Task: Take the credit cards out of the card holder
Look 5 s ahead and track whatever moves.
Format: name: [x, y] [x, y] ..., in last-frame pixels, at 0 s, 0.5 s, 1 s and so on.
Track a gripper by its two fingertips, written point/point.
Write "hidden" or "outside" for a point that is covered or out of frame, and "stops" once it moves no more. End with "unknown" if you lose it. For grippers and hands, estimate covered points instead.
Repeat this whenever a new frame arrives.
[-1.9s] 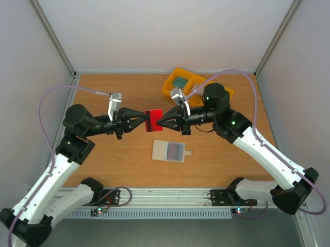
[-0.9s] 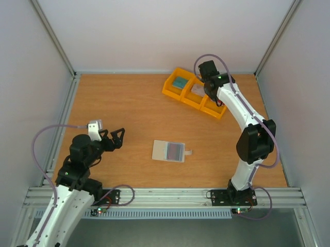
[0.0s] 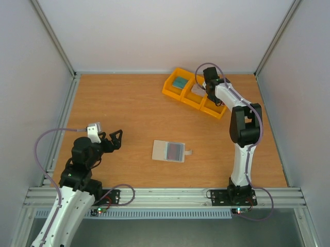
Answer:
robot's left gripper: [104, 132]/[120, 130] [104, 132]/[121, 130] [105, 132]/[121, 130] [105, 132]/[122, 130] [106, 132]/[122, 131] [107, 132]/[123, 131] [118, 133]/[132, 132] [127, 142]/[140, 139] [141, 151]/[152, 146] [154, 148]/[159, 145] [160, 145]/[160, 145]
robot's right gripper: [221, 94]/[221, 94] [220, 97]/[220, 97] [219, 102]/[221, 90] [221, 100]/[225, 84] [218, 103]/[223, 87] [217, 85]/[229, 71] [184, 132]/[194, 125] [183, 155]/[191, 151] [179, 154]/[185, 151] [173, 154]/[178, 152] [173, 153]/[177, 152]

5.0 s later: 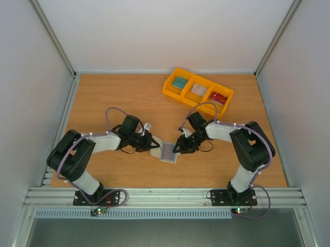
beige card holder: [164, 150] [163, 129] [164, 124] [164, 122] [162, 118] [162, 118] [162, 118] [161, 118] stops
red credit card: [168, 152] [168, 129] [165, 126] [166, 124] [169, 120] [167, 121] stops
robot's left gripper: [159, 145]/[159, 145] [162, 127]/[162, 128] [152, 123]/[152, 124] [151, 116]/[151, 116] [151, 114]/[151, 114] stops
robot's right gripper: [174, 153]/[177, 152] [178, 137]/[184, 131] [180, 125]/[182, 110] [177, 140]/[175, 121] [176, 134]/[176, 126] [175, 128]/[176, 124] [169, 127]/[170, 122] [165, 130]/[166, 119] [163, 130]/[165, 119] [167, 134]/[167, 127] [165, 130]/[166, 122]

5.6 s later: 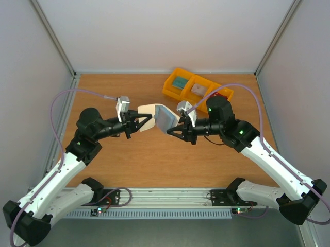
beige card holder: [159, 118] [159, 116] [158, 113] [153, 112] [146, 110] [145, 113] [147, 115] [157, 116] [165, 108] [160, 112] [153, 119]
red credit card: [164, 120] [164, 116] [162, 114] [158, 113] [152, 112] [151, 114] [153, 116] [162, 118] [171, 111] [167, 115] [161, 123]
robot's left gripper: [150, 113]/[150, 114] [150, 113]/[150, 113] [150, 112]/[150, 112] [147, 109]/[151, 114] [143, 106]/[152, 114] [142, 105]/[149, 112] [145, 109]/[145, 109] [137, 107]/[143, 111] [138, 109]/[144, 117] [156, 118]/[158, 121] [155, 121]/[155, 122]
robot's right gripper: [167, 133]/[168, 128] [168, 125]/[169, 123] [165, 119]/[166, 116] [163, 118]/[164, 116] [154, 121]/[155, 119] [151, 123]/[152, 121] [155, 124]/[156, 121] [168, 125]/[169, 123] [175, 116]/[176, 115] [167, 125]/[168, 123] [166, 130]/[166, 128]

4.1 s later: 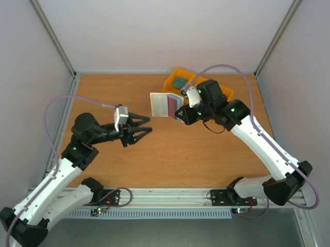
beige card holder: [167, 106] [158, 114] [153, 119] [155, 122] [155, 124] [155, 124] [154, 123] [156, 125] stops
red credit card: [173, 108] [165, 117] [161, 123] [162, 126] stops
robot's left gripper: [149, 118]/[152, 127] [153, 117]/[155, 119] [155, 122]/[156, 122] [155, 125]/[155, 125] [154, 126]/[154, 126] [154, 127]/[154, 127] [153, 126]/[153, 126] [153, 127]/[153, 127] [152, 126]/[153, 127] [153, 126]/[153, 128] [155, 128]/[155, 128]
robot's right gripper: [175, 115]/[176, 113] [167, 128]/[167, 126] [166, 130]/[166, 128] [167, 133]/[167, 129] [168, 131]/[168, 129] [170, 131]/[170, 128] [171, 128]/[171, 127] [174, 130]/[174, 129] stops

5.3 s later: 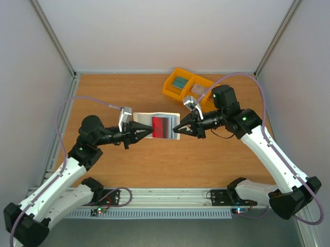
beige card holder: [156, 126] [157, 125] [158, 124] [163, 120] [173, 131] [175, 132] [163, 129] [155, 135] [151, 136] [149, 135] [149, 132]
red credit card: [160, 128] [159, 139] [159, 154] [160, 179] stops
robot's left gripper: [152, 127]/[152, 127] [149, 126]/[149, 126] [154, 128]/[155, 129] [144, 119]/[147, 122] [140, 126]/[145, 131] [138, 134]/[144, 137] [139, 136]/[149, 140] [144, 129]/[151, 136] [149, 129]/[153, 137] [151, 131]/[151, 131] [146, 129]/[146, 129]
robot's right gripper: [174, 130]/[174, 129] [175, 130]/[175, 129] [174, 130]/[174, 129] [176, 120]/[176, 120] [183, 133]/[184, 132] [184, 131]/[184, 130] [173, 129]/[173, 129] [167, 138]/[167, 138] [165, 140]/[165, 140] [164, 137]/[164, 137] [164, 138]/[165, 129]

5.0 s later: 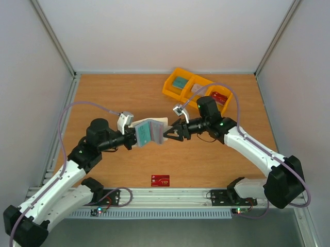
beige card holder: [149, 132] [147, 132] [147, 132] [149, 129] [148, 128] [147, 127] [146, 128] [148, 129] [152, 131] [152, 129] [154, 127]
robot's left gripper: [146, 129]/[146, 129] [141, 130]/[142, 131] [145, 130]/[145, 130] [150, 127]/[150, 127] [149, 125]/[149, 125] [147, 124]/[147, 124] [146, 126]/[146, 126] [148, 127]/[148, 127] [151, 130]/[151, 130] [149, 126]/[150, 127] [139, 117]/[146, 123]
robot's right gripper: [165, 138]/[165, 129] [160, 137]/[161, 128] [155, 137]/[156, 130] [155, 141]/[154, 133] [151, 139]/[154, 127] [140, 136]/[147, 121] [149, 129]/[156, 118] [169, 132]/[179, 114] [165, 135]/[166, 119] [160, 132]/[160, 131] [161, 128]/[161, 127]

